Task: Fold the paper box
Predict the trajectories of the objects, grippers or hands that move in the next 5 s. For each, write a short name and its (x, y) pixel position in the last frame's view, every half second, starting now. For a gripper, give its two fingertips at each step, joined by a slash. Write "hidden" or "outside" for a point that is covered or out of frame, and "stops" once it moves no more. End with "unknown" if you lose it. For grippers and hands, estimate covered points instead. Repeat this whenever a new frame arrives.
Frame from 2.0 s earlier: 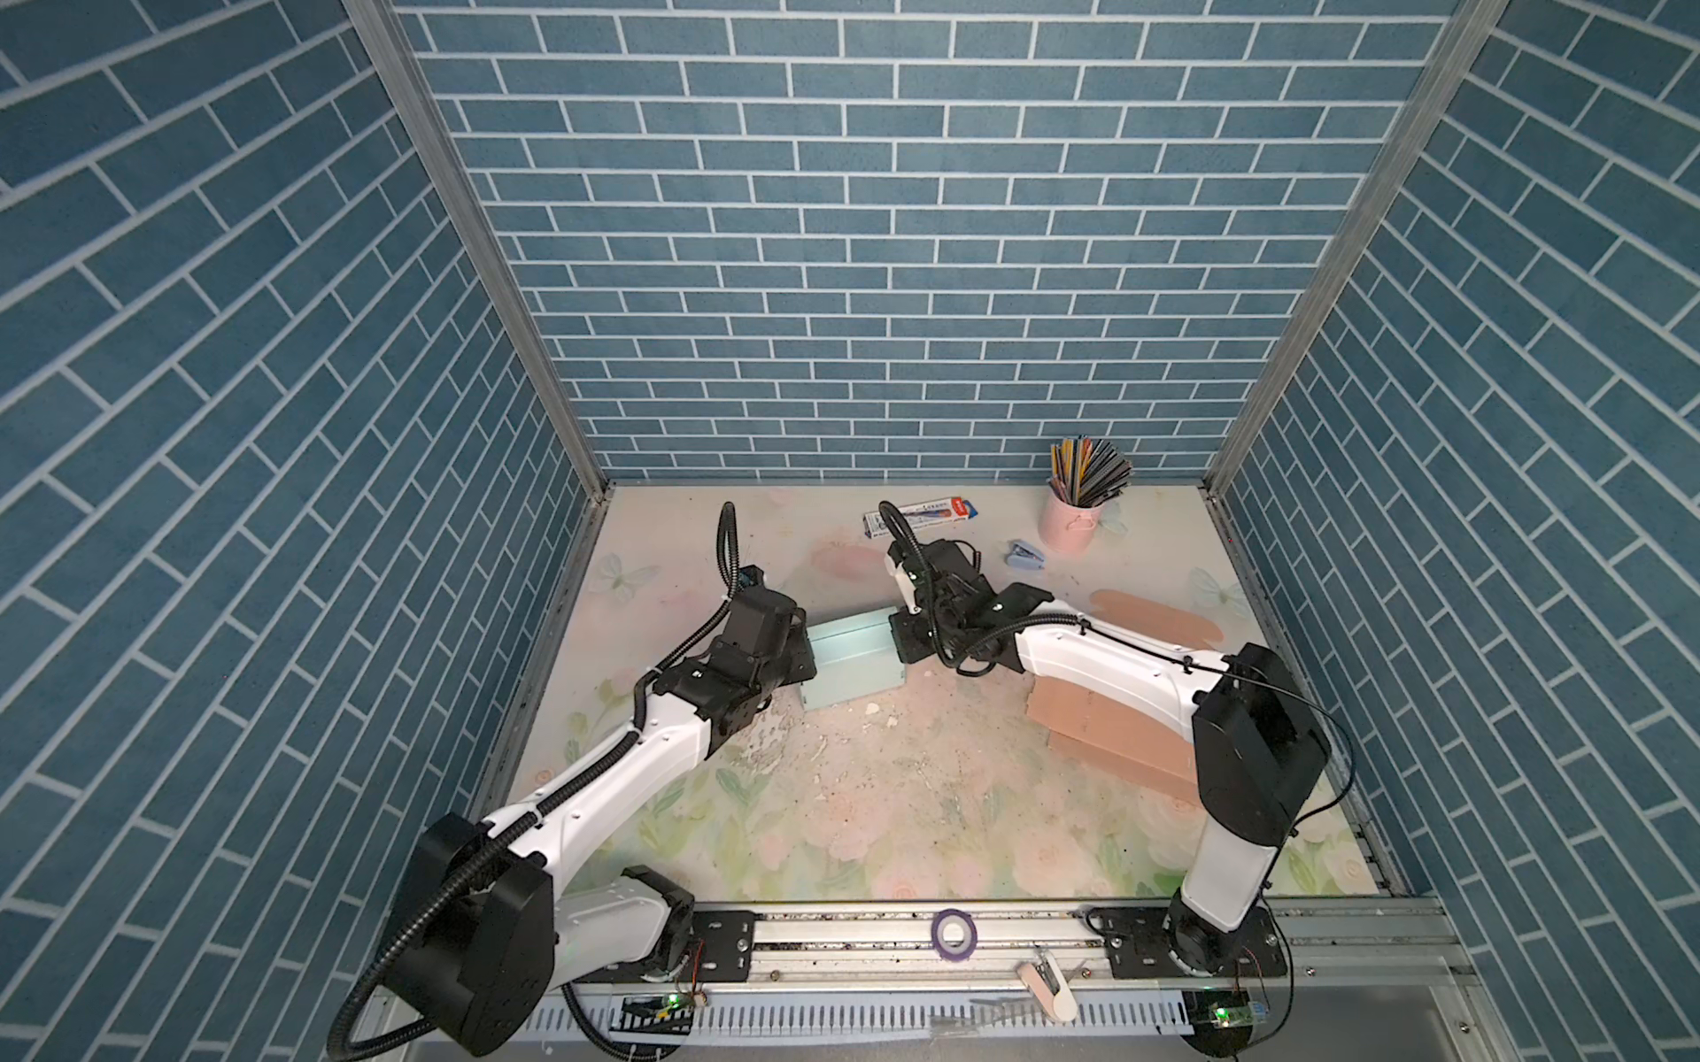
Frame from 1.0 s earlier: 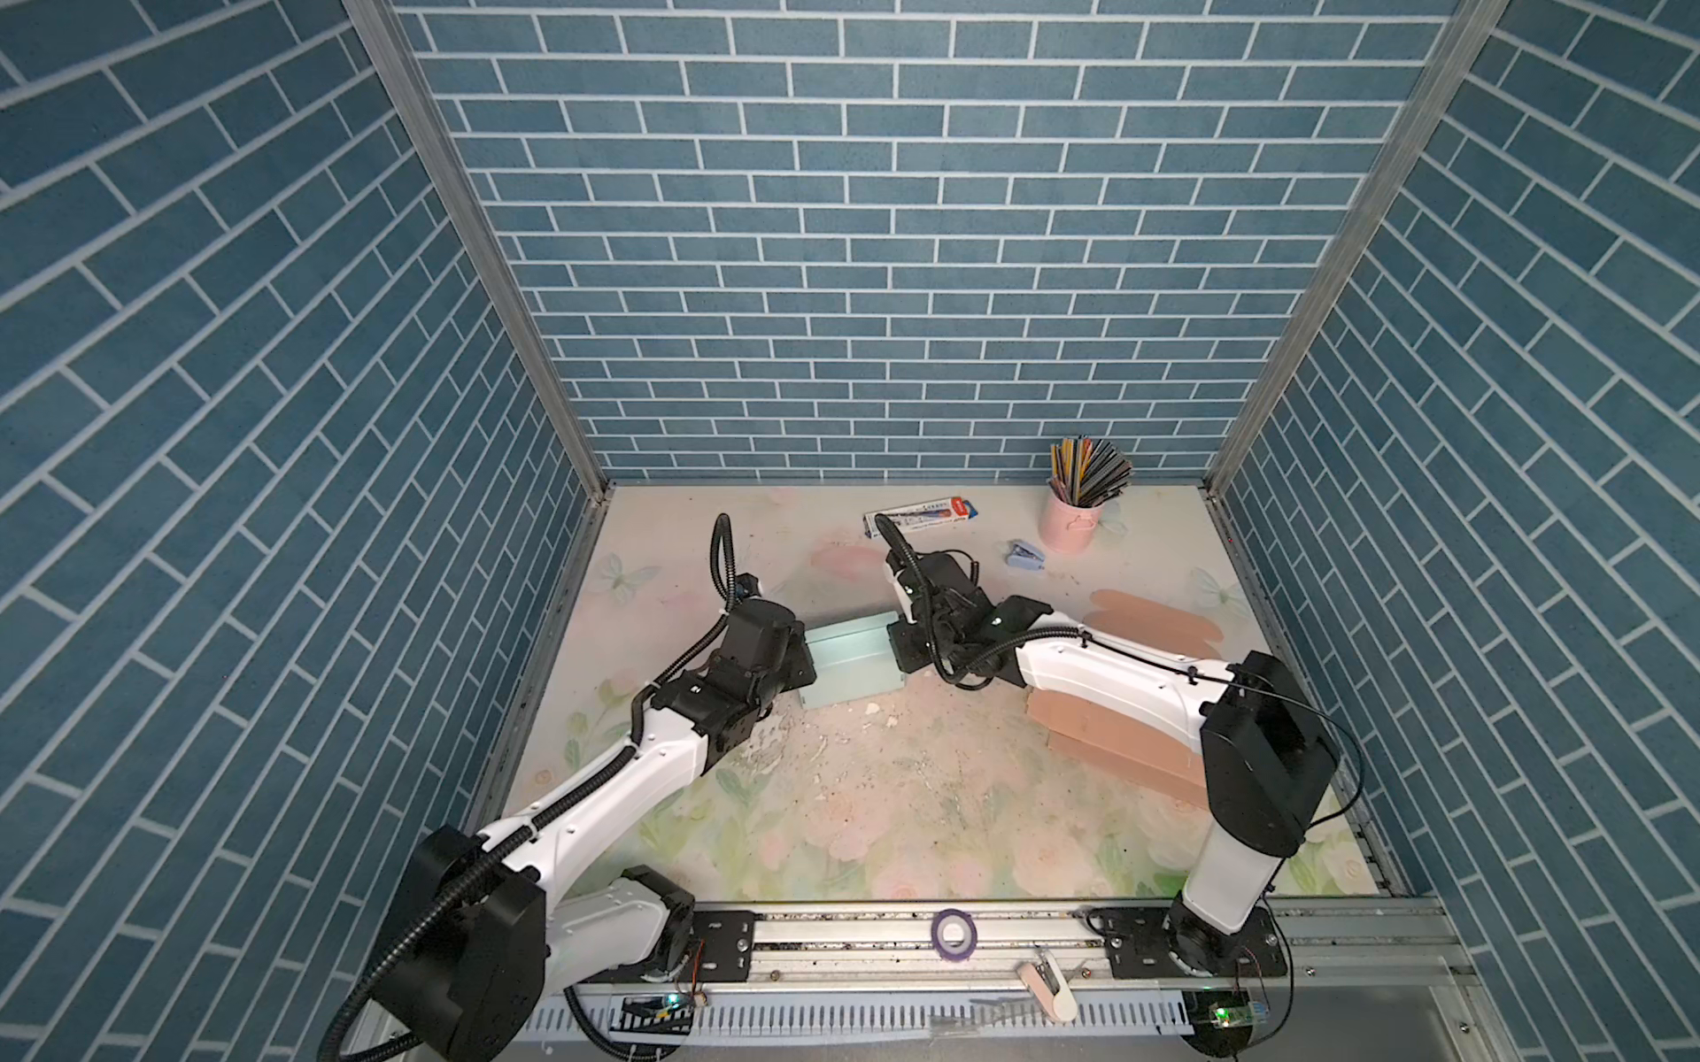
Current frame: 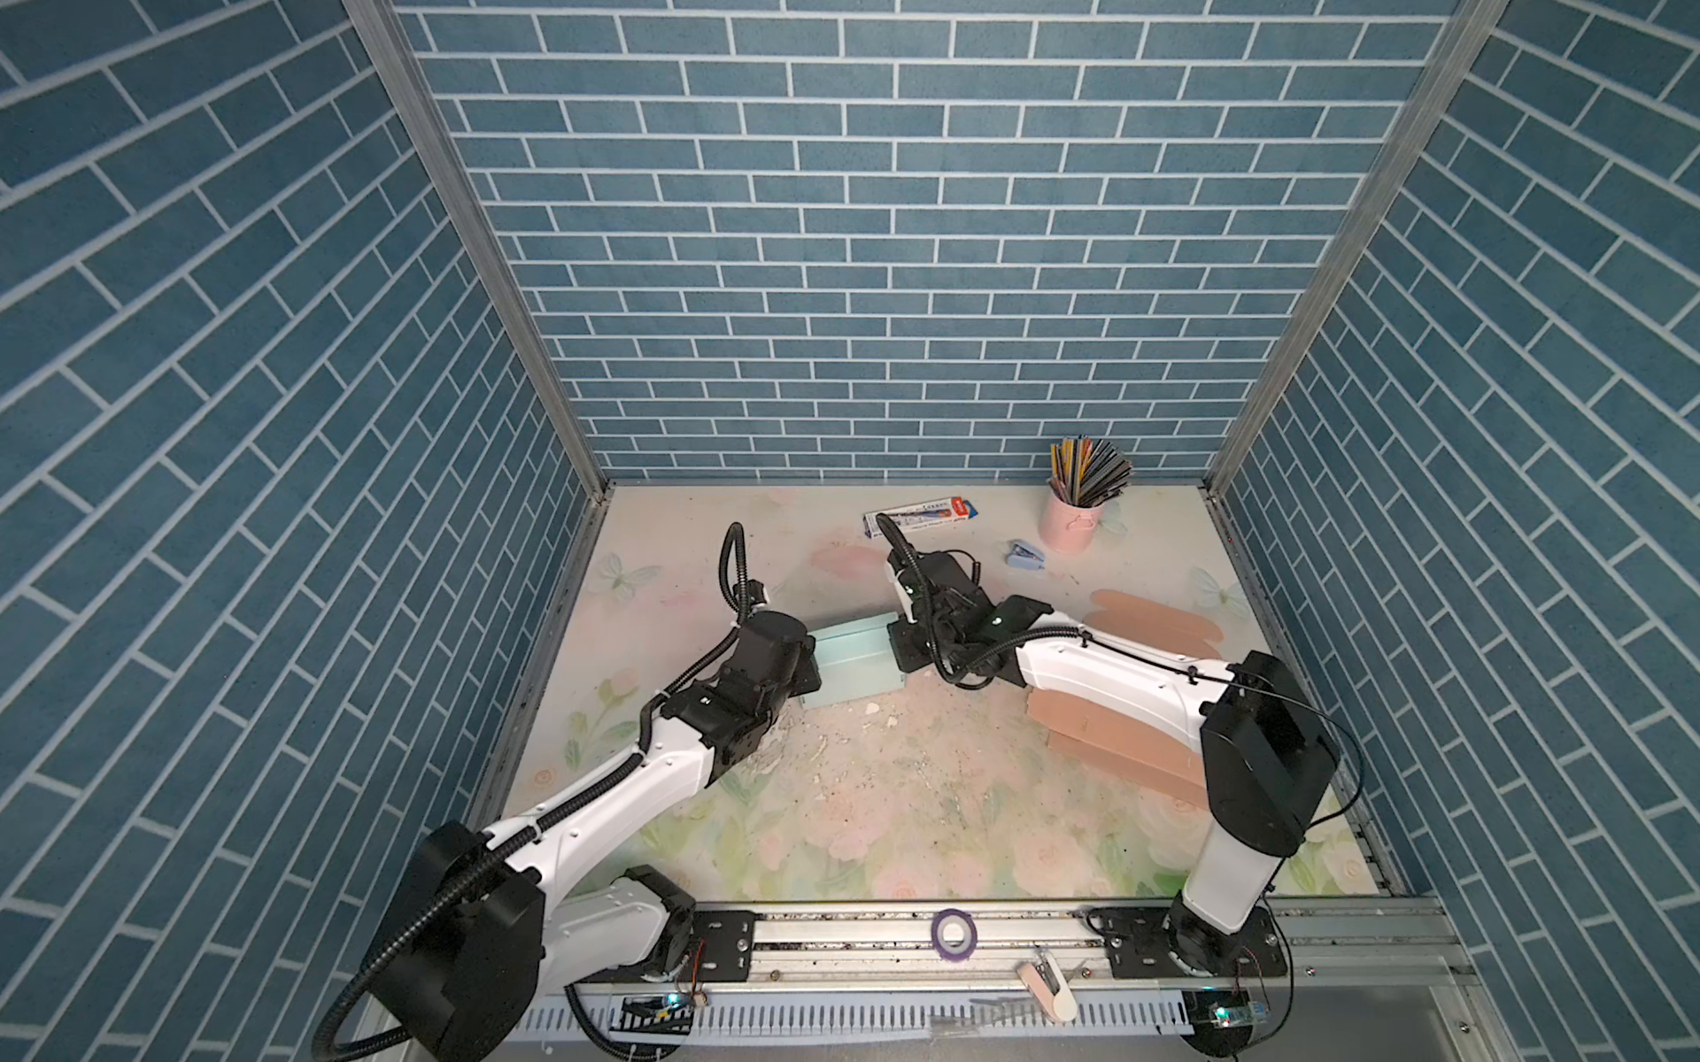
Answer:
light blue paper box: (853, 658) (853, 661) (853, 661) (853, 660) (855, 659) (864, 662) (873, 665) (881, 668) stops
robot's left gripper: (796, 649)/(796, 649) (795, 651)/(796, 651) (794, 651)/(795, 651) (794, 652)/(794, 652) (795, 650)/(796, 650) (797, 650)/(798, 650) (808, 655)/(808, 655) (820, 659)/(821, 659) (832, 656)/(833, 656) (835, 657)/(839, 656) (837, 679)/(869, 678)
robot's right gripper: (896, 632)/(898, 632) (897, 634)/(898, 633) (895, 634)/(897, 634) (894, 633)/(895, 632) (893, 633)/(895, 632) (895, 640)/(898, 639) (888, 659)/(913, 647) (884, 624)/(912, 613) (898, 616)/(924, 607) (902, 629)/(926, 621) (911, 643)/(933, 636)

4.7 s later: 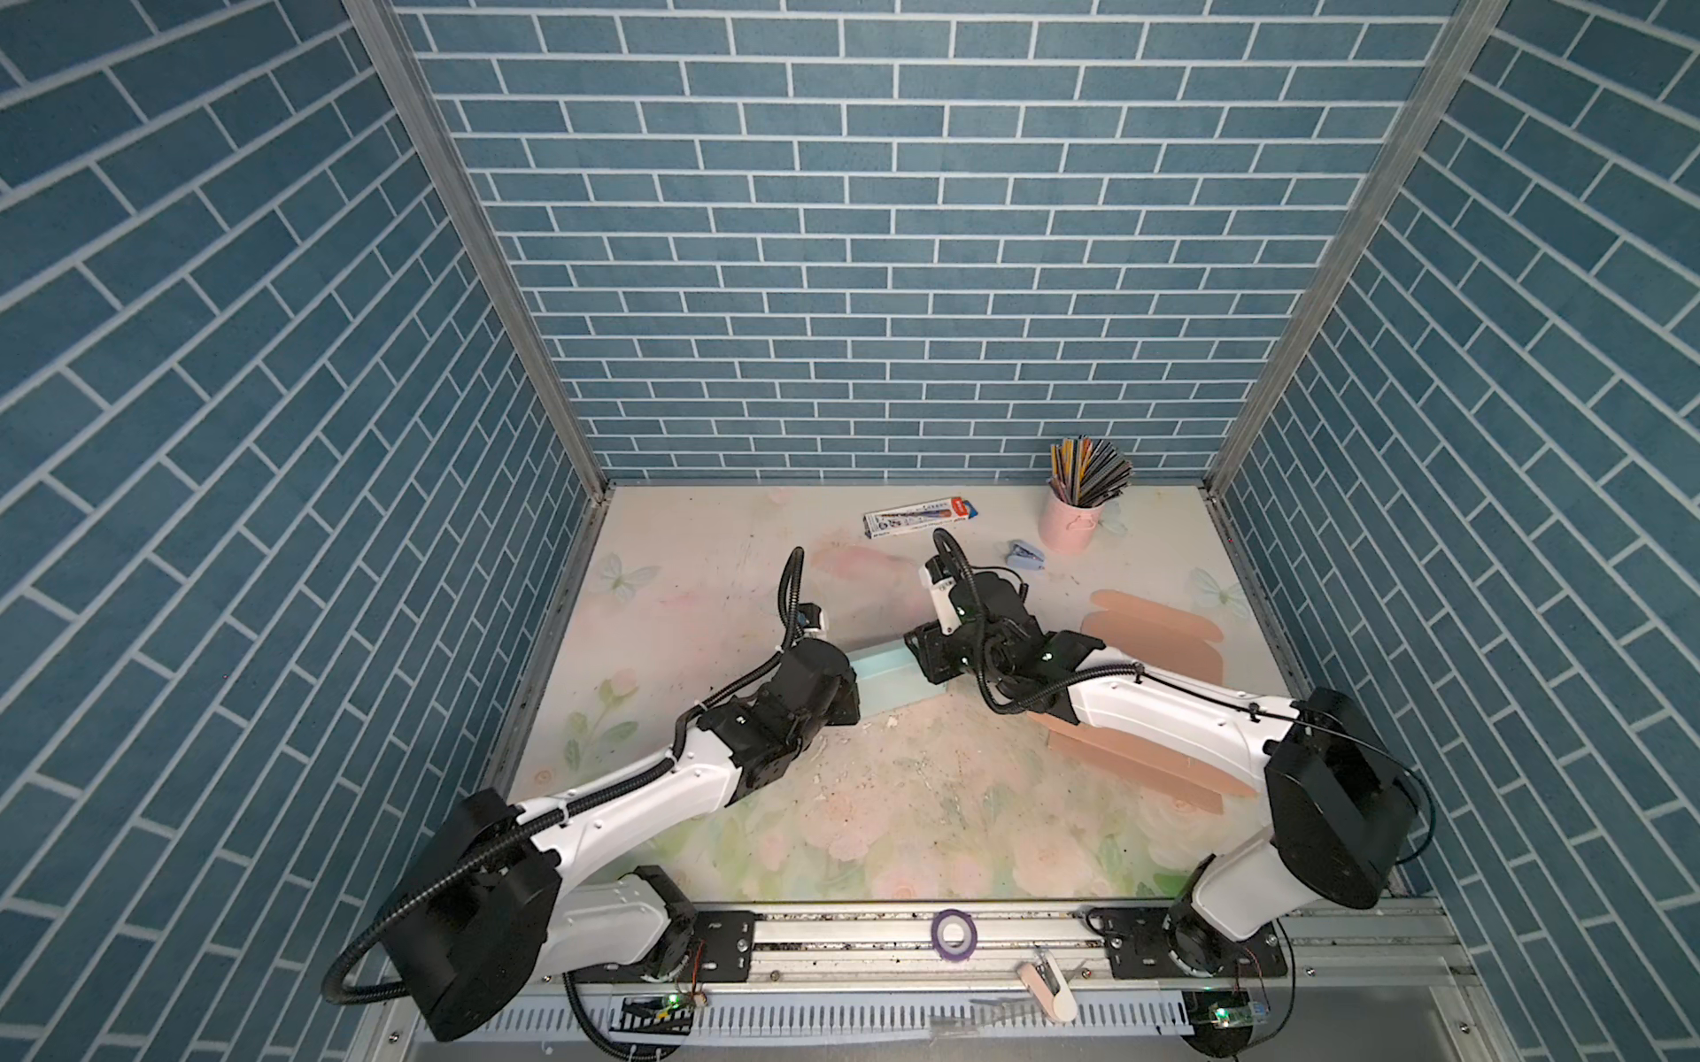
light blue paper box: (892, 677) (890, 677) (898, 707) (907, 744) (911, 759) (908, 759) (903, 743) (892, 730) (887, 722) (887, 709) (893, 706)
robot's left gripper: (831, 674)/(853, 672) (830, 669)/(862, 665) (827, 668)/(857, 663) (818, 699)/(848, 694) (846, 630)/(880, 629) (859, 654)/(891, 652) (853, 684)/(882, 682) (858, 683)/(883, 680) (851, 678)/(872, 676) (841, 682)/(859, 679) (836, 679)/(854, 676)
robot's right gripper: (908, 636)/(932, 628) (909, 645)/(931, 637) (911, 660)/(933, 652) (916, 681)/(940, 673) (940, 706)/(960, 695) (932, 814)/(938, 808) (945, 781)/(951, 778) (936, 756)/(942, 755) (931, 740)/(937, 740) (926, 707)/(933, 707) (923, 697)/(929, 697)

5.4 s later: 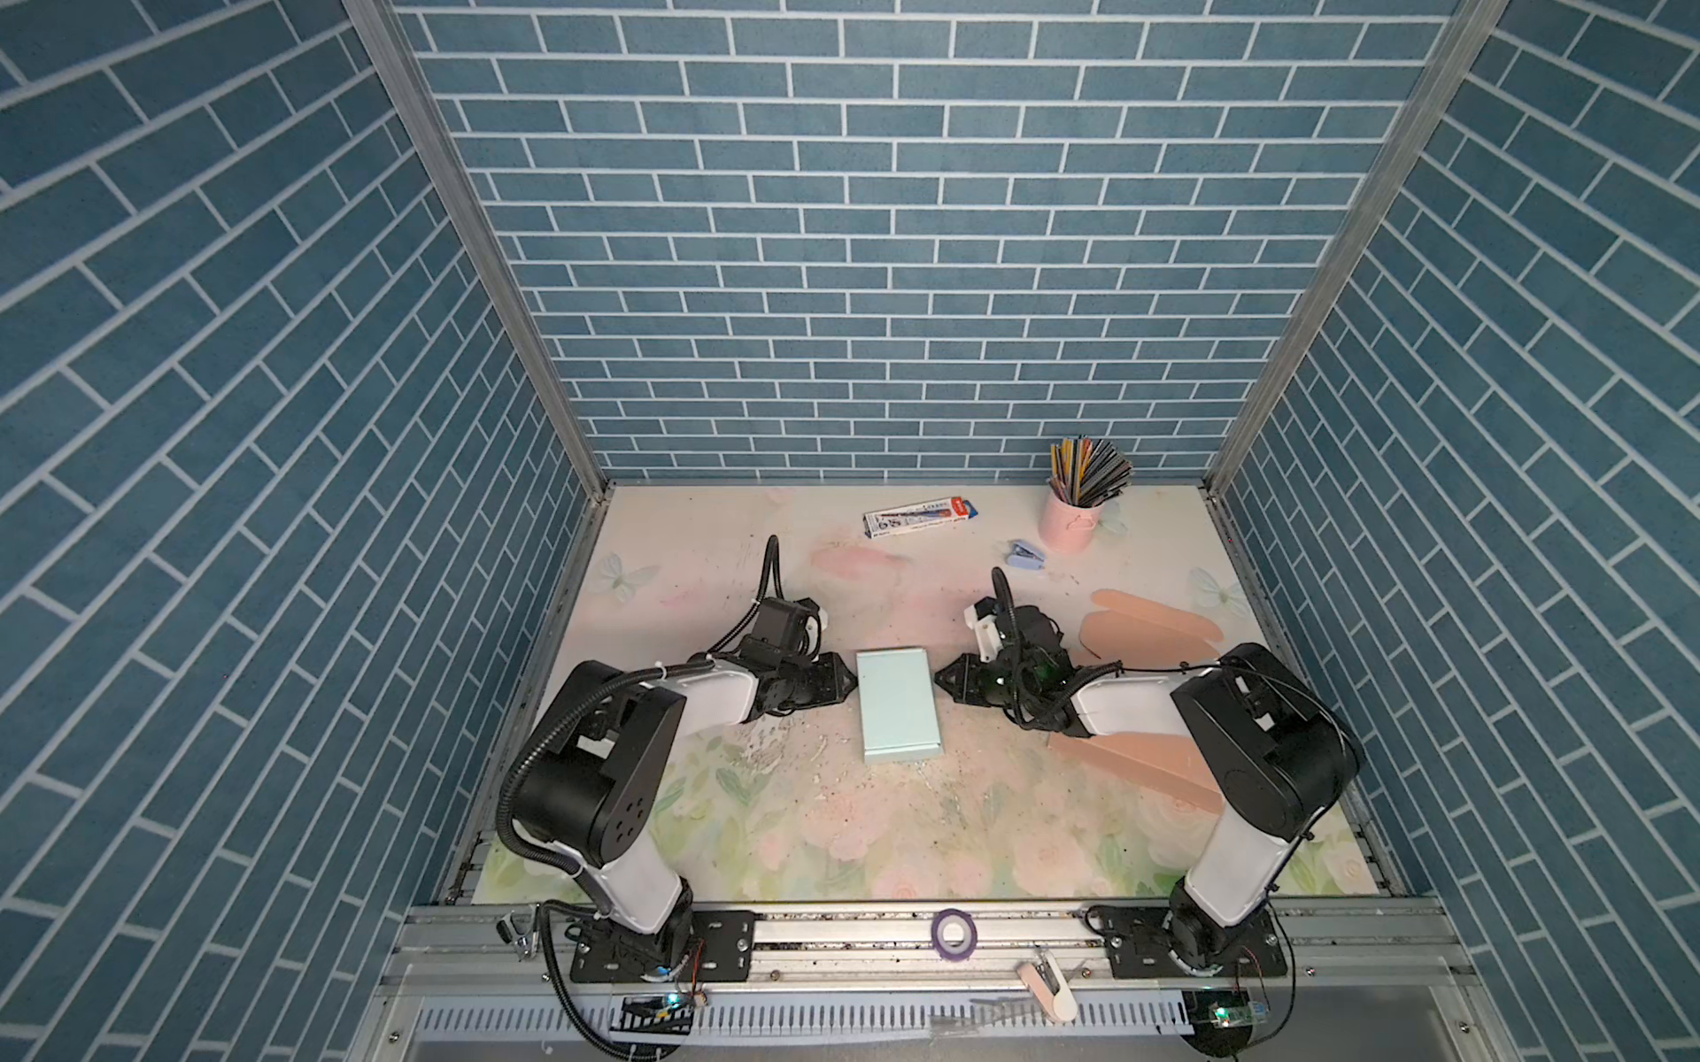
robot's left gripper: (838, 686)/(855, 683) (845, 676)/(860, 672) (845, 675)/(860, 672) (846, 676)/(862, 673) (853, 676)/(869, 674) (853, 675)/(867, 672) (824, 680)/(842, 676) (825, 737)/(844, 735) (844, 751)/(863, 750) (857, 746)/(874, 745) (864, 740)/(880, 739)
robot's right gripper: (936, 677)/(941, 678) (927, 642)/(931, 643) (937, 643)/(941, 643) (959, 645)/(962, 645) (934, 646)/(937, 647) (933, 644)/(936, 645) (959, 636)/(963, 636) (976, 714)/(980, 715) (969, 750)/(972, 750) (952, 746)/(955, 746) (951, 739)/(954, 739)

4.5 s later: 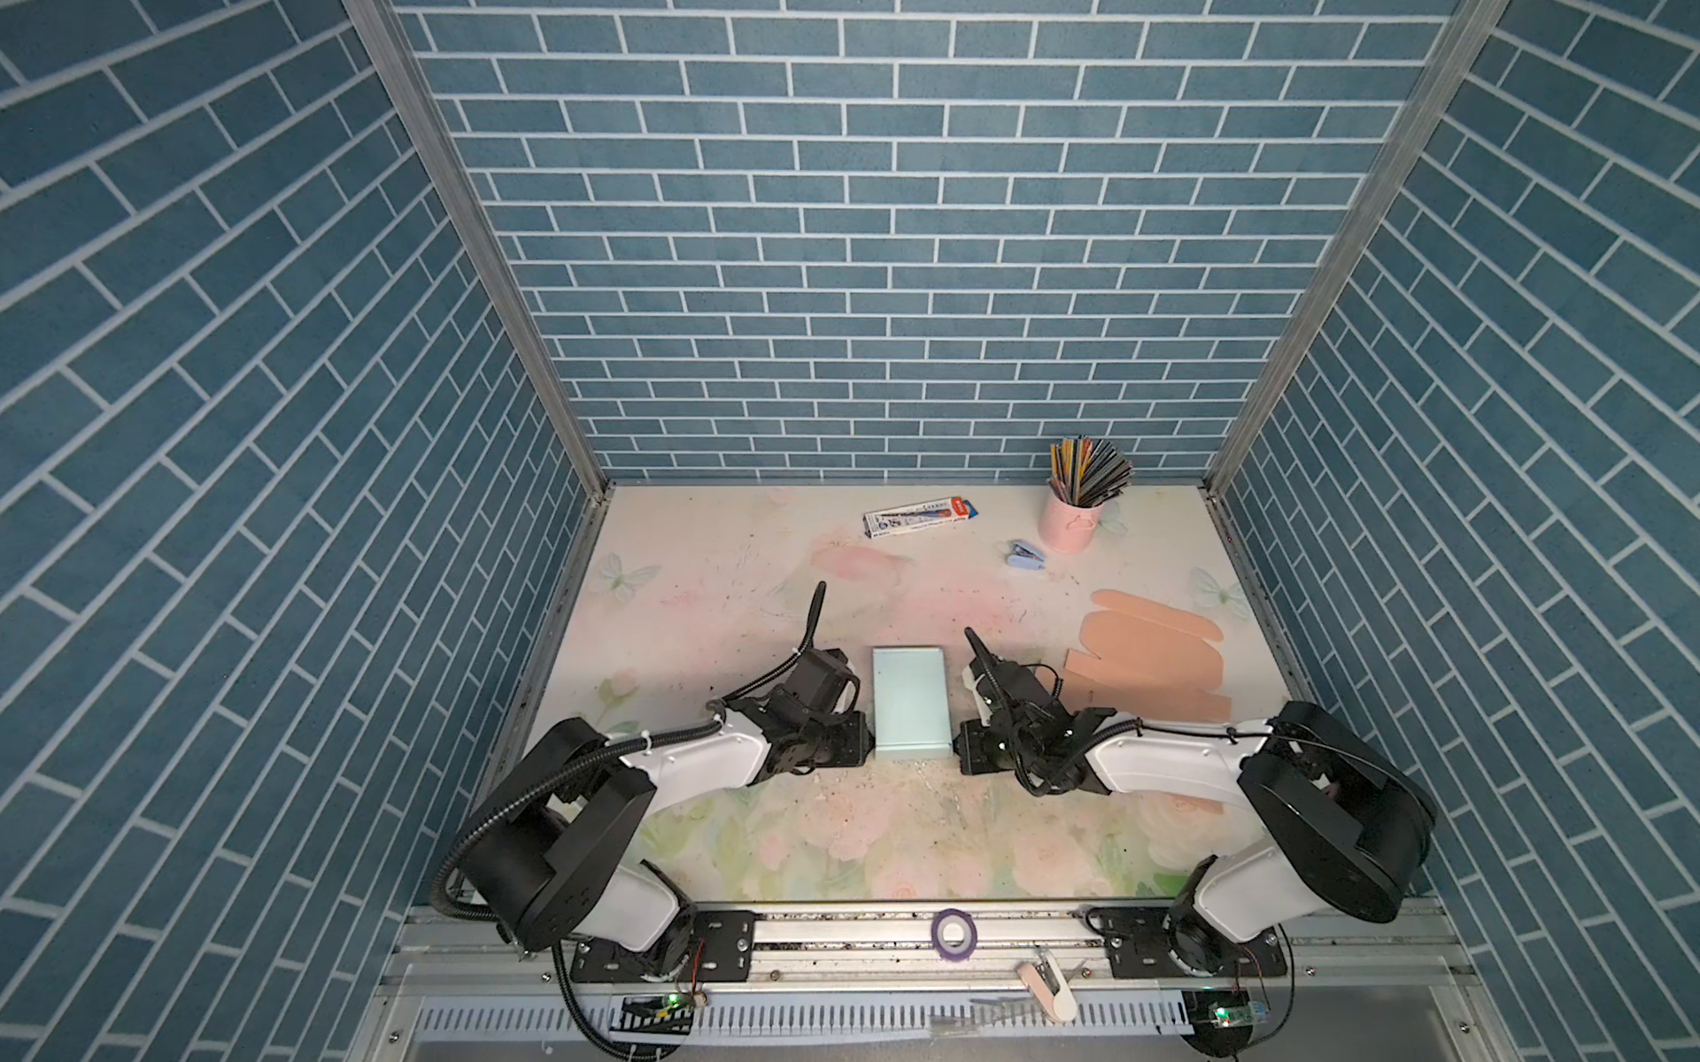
light blue paper box: (911, 698) (914, 693) (919, 698) (919, 698) (920, 698) (920, 697) (909, 684) (884, 651) (859, 618) (843, 597) (839, 597)
robot's left gripper: (857, 746)/(874, 745) (863, 740)/(880, 739) (855, 729)/(872, 728) (832, 727)/(855, 726) (870, 774)/(895, 777) (875, 757)/(898, 758) (854, 730)/(876, 729) (820, 680)/(839, 676) (793, 642)/(809, 636) (776, 619)/(791, 612) (752, 626)/(781, 611)
robot's right gripper: (953, 747)/(956, 747) (951, 739)/(954, 739) (949, 753)/(952, 753) (980, 699)/(990, 699) (921, 624)/(953, 621) (926, 652)/(957, 649) (942, 683)/(972, 682) (913, 677)/(942, 675) (878, 626)/(906, 625) (861, 614)/(888, 613) (881, 613)/(916, 612)

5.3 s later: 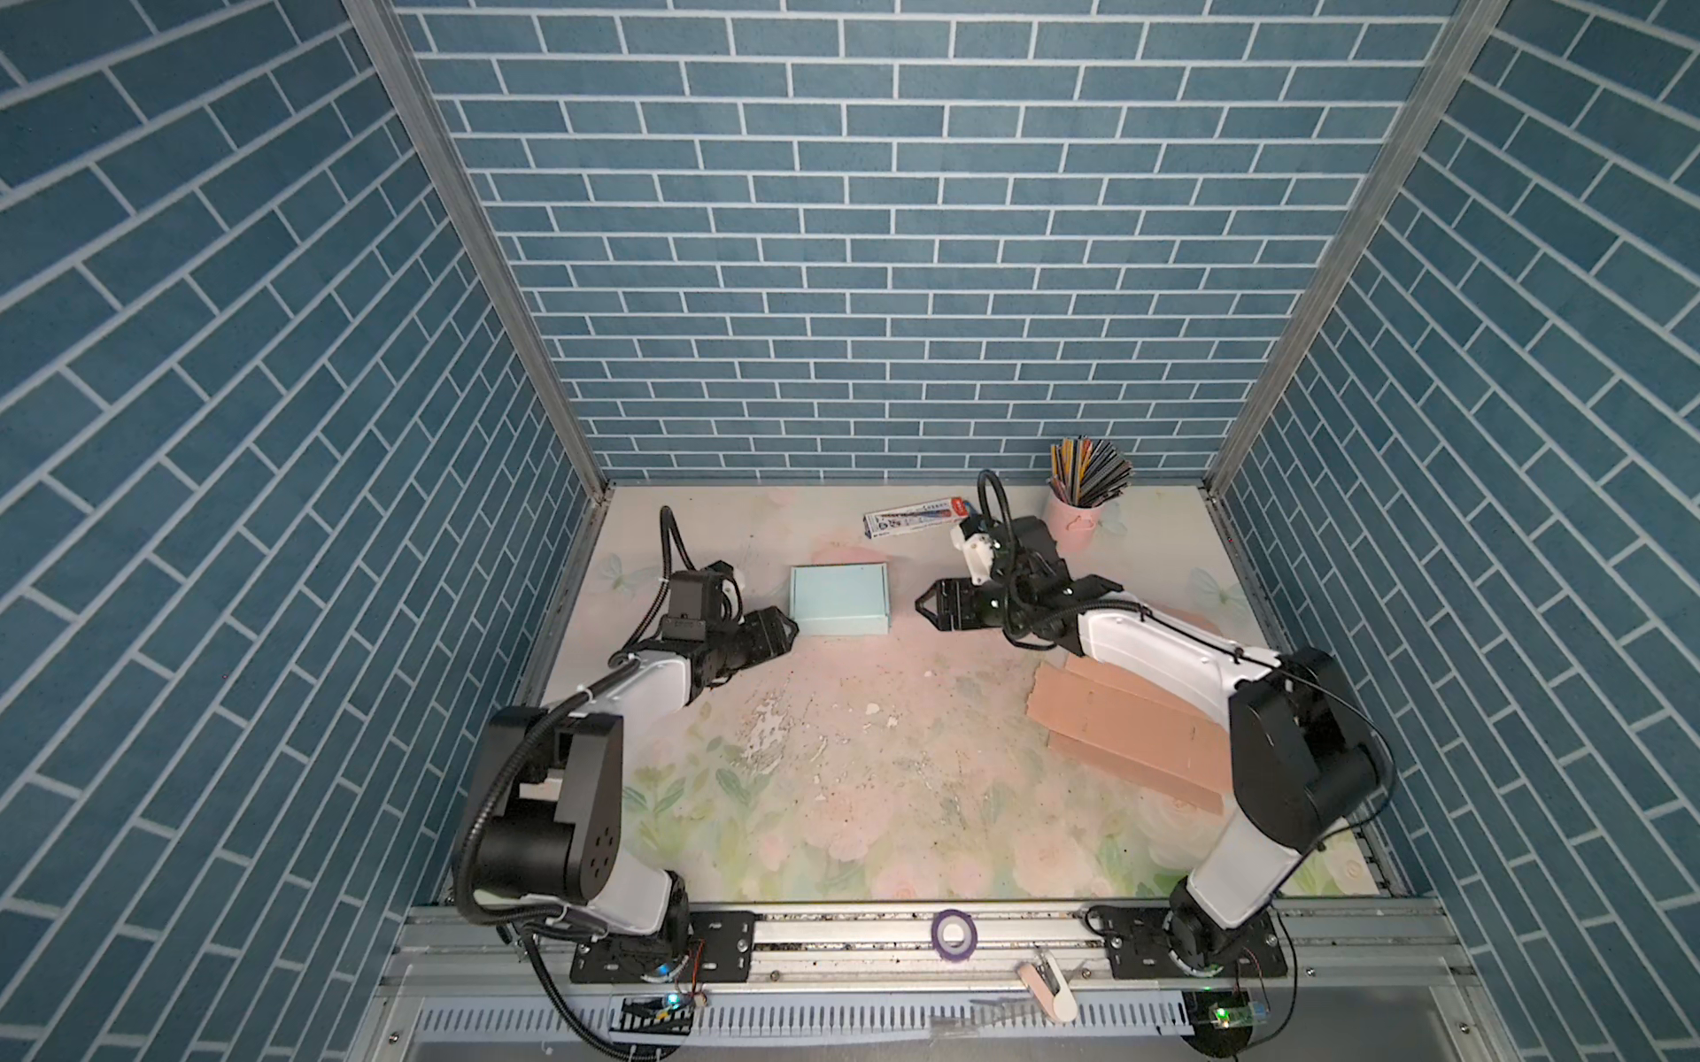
light blue paper box: (839, 597) (839, 597) (839, 597) (839, 597) (839, 597) (839, 597) (839, 597) (831, 599) (804, 604) stops
flat peach box blank: (1142, 698) (1142, 698) (1142, 698) (1142, 698) (1142, 698) (1129, 699) (1056, 692) (969, 653) (949, 649) (972, 659) (991, 664)
robot's left gripper: (761, 643)/(797, 628) (903, 683)/(942, 686) (989, 682)/(1019, 684) (1021, 681)/(1044, 681) (1033, 688)/(1046, 687) (1038, 693)/(1039, 693) (952, 708)/(952, 708) (880, 692)/(881, 692) (849, 693)/(849, 692) (896, 699)/(896, 698) (914, 701)/(914, 701)
robot's right gripper: (920, 603)/(956, 601) (1025, 641)/(1064, 647) (1080, 651)/(1119, 666) (1089, 656)/(1127, 673) (1092, 653)/(1130, 670) (1094, 652)/(1132, 669) (1094, 654)/(1131, 671) (1073, 656)/(1109, 669) (1057, 660)/(1093, 672) (1039, 724)/(1072, 751) (1040, 719)/(1066, 752)

